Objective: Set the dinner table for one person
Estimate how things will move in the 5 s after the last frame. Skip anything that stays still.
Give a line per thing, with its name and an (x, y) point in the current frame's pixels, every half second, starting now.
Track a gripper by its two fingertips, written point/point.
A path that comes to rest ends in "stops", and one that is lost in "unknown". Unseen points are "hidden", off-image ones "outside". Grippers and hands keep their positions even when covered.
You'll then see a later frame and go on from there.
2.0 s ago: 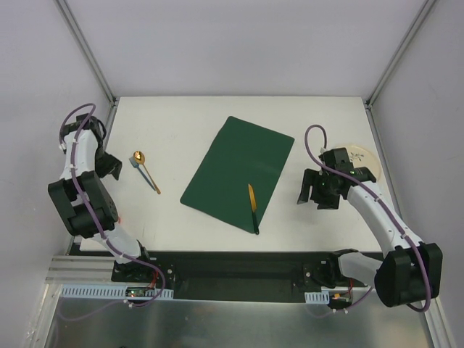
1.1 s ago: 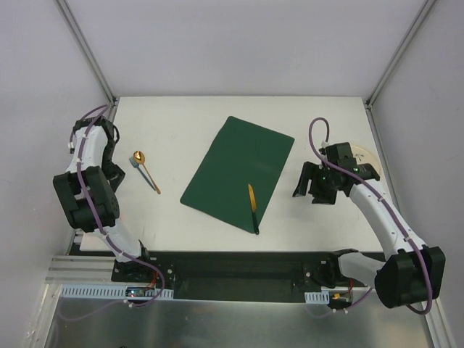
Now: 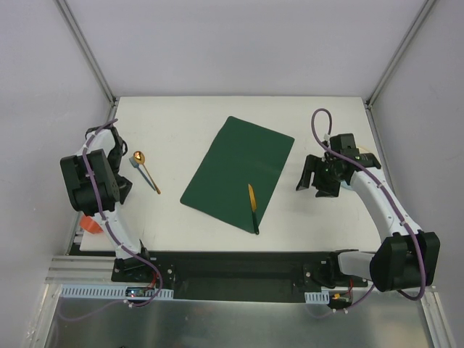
orange mug: (92, 220) (92, 220) (105, 195) (120, 168) (129, 150) (137, 134) (142, 134) (147, 134) (139, 136) (129, 138) (128, 140)
gold spoon: (146, 171) (146, 171) (146, 171) (146, 170) (143, 162) (139, 149) (144, 151) (151, 159) stops
robot's left gripper: (96, 213)/(117, 205) (84, 214)/(104, 207) (86, 211)/(87, 211) (104, 177)/(105, 176) (122, 151)/(123, 150) (126, 138)/(127, 137) (134, 134)/(135, 133) (136, 137)/(137, 136) (125, 136)/(126, 135) (113, 145)/(114, 144) (118, 145)/(118, 144)
robot's right gripper: (298, 189)/(316, 195) (300, 190)/(318, 196) (302, 192)/(320, 199) (299, 194)/(317, 200) (296, 197)/(313, 204) (294, 193)/(312, 200) (285, 192)/(303, 197) (282, 190)/(300, 194) stops

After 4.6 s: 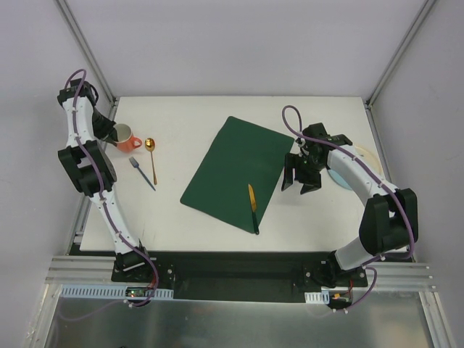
gold knife with dark handle: (254, 209) (254, 209) (254, 209) (254, 209) (254, 209) (254, 209) (254, 209) (254, 209) (255, 209) (256, 209) (248, 198)
robot's left gripper: (115, 144)/(116, 143) (118, 146)/(119, 145) (120, 148)/(120, 147) (116, 151)/(126, 141) (116, 144)/(132, 127) (167, 152)/(186, 141) (149, 144)/(170, 131) (149, 154)/(170, 141) (148, 154)/(169, 141) stops
robot's right gripper: (283, 189)/(300, 192) (284, 190)/(302, 193) (285, 191)/(303, 193) (286, 191)/(304, 194) (283, 191)/(303, 194) (265, 212)/(285, 210) (260, 223)/(279, 215) (252, 219)/(268, 209) (256, 219)/(265, 213) (259, 218)/(261, 216) (259, 214)/(260, 213)

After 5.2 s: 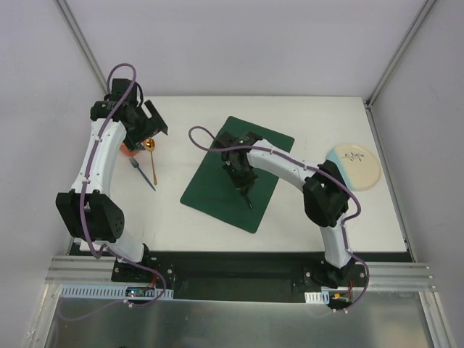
gold knife with dark handle: (241, 186) (215, 174) (179, 157) (175, 164) (172, 171) (170, 175) (170, 175) (170, 175) (170, 175) (168, 175) (159, 176)
robot's left gripper: (144, 147)/(165, 133) (119, 144)/(141, 126) (122, 169)/(143, 150) (123, 171)/(144, 152) (126, 171)/(147, 152) (129, 173)/(148, 156) (156, 176)/(163, 170) (179, 173)/(180, 173) (176, 172)/(176, 172) (171, 176)/(172, 176) (155, 181)/(156, 181)
robot's right gripper: (244, 194)/(246, 193) (217, 183)/(218, 183) (178, 167)/(180, 167) (171, 175)/(172, 176) (171, 178)/(175, 180) (179, 178)/(186, 182) (220, 138)/(220, 138) (244, 165)/(244, 165) (252, 168)/(252, 168) stops

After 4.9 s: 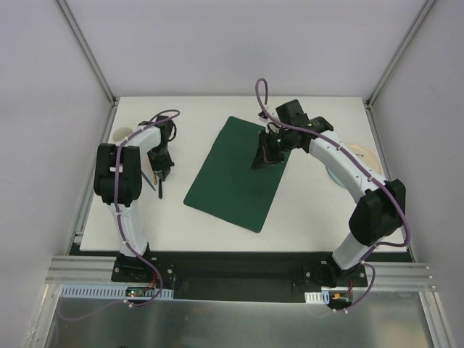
gold knife with dark handle: (160, 176) (154, 178) (150, 179) hidden hidden hidden hidden hidden (150, 179) stops
green placemat: (239, 174) (239, 174) (240, 174) (241, 174) (243, 176) (246, 179) stops
robot's left gripper: (160, 179)/(161, 179) (155, 167)/(156, 166) (220, 169)/(221, 169) (222, 200)/(222, 200) (212, 200)/(213, 200) (198, 170)/(199, 170) (200, 167)/(200, 167) (196, 173)/(197, 173) (196, 171)/(196, 171) (197, 156)/(200, 155) (200, 159)/(204, 158)
robot's right gripper: (253, 168)/(253, 168) (250, 168)/(256, 168) (273, 174)/(273, 174) (268, 157)/(268, 157) (274, 169)/(274, 169) (268, 194)/(268, 194) (267, 199)/(267, 199) (271, 197)/(271, 197) (272, 194)/(273, 194) (281, 180)/(299, 182) (288, 177)/(288, 177)

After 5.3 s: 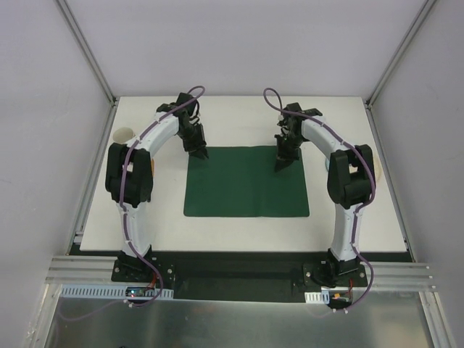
orange mug: (128, 141) (128, 141) (128, 141) (128, 141) (128, 142) (127, 143) (127, 143) (127, 141) (136, 139) (149, 142) (160, 144)
robot's left gripper: (204, 158)/(208, 157) (187, 149)/(188, 149) (167, 142)/(179, 135) (136, 136)/(150, 129) (108, 131)/(121, 122) (121, 139)/(133, 131) (128, 138)/(129, 137) (127, 136)/(128, 136) (143, 129)/(144, 129) (162, 130)/(163, 130) (168, 136)/(169, 136)
robot's right gripper: (277, 171)/(277, 171) (289, 166)/(289, 166) (284, 172)/(284, 172) (263, 174)/(263, 174) (264, 189)/(264, 189) (264, 188)/(264, 188) (264, 188)/(264, 188) (261, 184)/(261, 184) (259, 183)/(259, 183) (260, 184)/(260, 184) (262, 188)/(262, 188)

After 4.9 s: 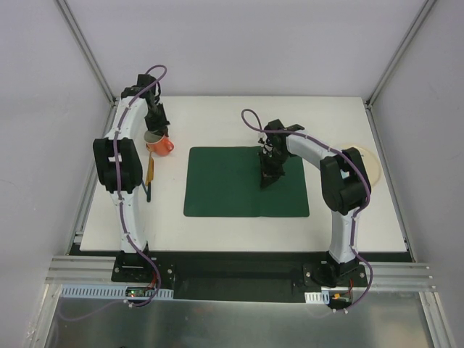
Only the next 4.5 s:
robot's left gripper: (167, 136)/(168, 135) (168, 138)/(170, 138) (162, 146)/(176, 142) (159, 144)/(178, 140) (161, 134)/(180, 128) (160, 130)/(179, 124) (164, 121)/(184, 113) (189, 143)/(208, 137) stops
robot's right gripper: (262, 187)/(262, 187) (262, 187)/(262, 187) (262, 187)/(262, 187) (261, 186)/(261, 186) (259, 184)/(259, 184) (258, 181)/(258, 181) (268, 175)/(268, 175) (315, 172)/(330, 179) (350, 181)/(362, 192) (363, 178)/(375, 191)

